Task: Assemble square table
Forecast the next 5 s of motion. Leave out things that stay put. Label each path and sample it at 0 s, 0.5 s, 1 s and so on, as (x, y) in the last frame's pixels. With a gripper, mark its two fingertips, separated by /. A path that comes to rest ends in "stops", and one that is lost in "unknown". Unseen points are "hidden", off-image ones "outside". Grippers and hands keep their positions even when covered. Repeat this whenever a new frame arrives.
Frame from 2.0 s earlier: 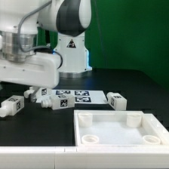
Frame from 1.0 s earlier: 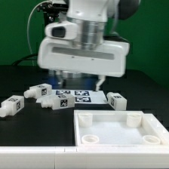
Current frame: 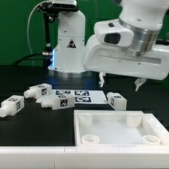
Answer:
white table leg with tags: (117, 101) (117, 101) (117, 101) (117, 101) (117, 101) (117, 101) (117, 101) (117, 101) (117, 101) (118, 101) (120, 98)
gripper: (107, 86)/(132, 89) (111, 87)/(136, 90) (115, 90)/(139, 93) (113, 94)/(138, 97) (114, 97)/(139, 97) (115, 97)/(139, 98) (109, 95)/(133, 99) (119, 98)/(141, 98) (116, 99)/(138, 99) (112, 101)/(133, 102) (116, 96)/(128, 98)

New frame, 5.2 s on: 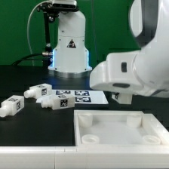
white table leg with tags: (122, 96) (126, 93) (133, 87) (144, 90) (146, 90) (151, 93) (157, 101) (157, 110) (157, 116) (156, 120) (156, 121)
gripper: (118, 91)/(128, 92) (118, 82)/(130, 83) (127, 81)/(142, 81) (136, 85)/(151, 84) (135, 86)/(150, 86) (150, 88)/(166, 88) (149, 93)/(165, 93) (147, 103)/(163, 103) (147, 110)/(162, 110) (149, 116)/(164, 116) (149, 116)/(164, 116)

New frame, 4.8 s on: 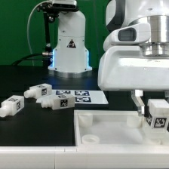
white table leg with tags: (156, 121) (156, 121) (156, 121) (156, 121) (156, 121) (155, 121) (155, 121) (152, 121) (152, 121) (153, 121) (154, 121)
gripper: (149, 116)/(164, 116) (146, 116)/(167, 116) (137, 110)/outside (137, 113)/outside (146, 114)/(163, 116) (153, 112)/outside (154, 113)/(165, 118) (149, 110)/outside (142, 106)/outside (140, 112)/outside (150, 112)/outside

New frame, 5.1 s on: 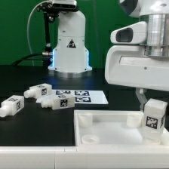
gripper: (150, 112)/(167, 115) (160, 112)/outside (165, 114)/outside (149, 110)/outside (142, 111)/outside (142, 111)/outside (151, 111)/(167, 114) (157, 112)/(166, 116) (154, 111)/(167, 118) (143, 112)/outside (137, 114)/outside

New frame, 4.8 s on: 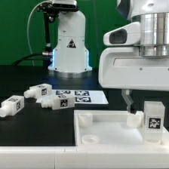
gripper: (138, 113)/outside (144, 114)/(167, 116) (146, 114)/(158, 117) (149, 113)/(156, 117) (148, 111)/outside (138, 113)/outside (144, 115)/(166, 115) (143, 114)/(158, 117) (146, 113)/(153, 118) (146, 112)/outside (140, 112)/outside

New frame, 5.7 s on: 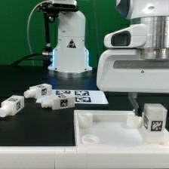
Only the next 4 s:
gripper: (144, 116)/(166, 117) (146, 115)/(161, 118) (153, 114)/(158, 120) (145, 112)/(163, 122) (141, 113)/outside (140, 116)/outside (148, 117)/(165, 120) (149, 116)/(161, 121) (155, 116)/(157, 122)

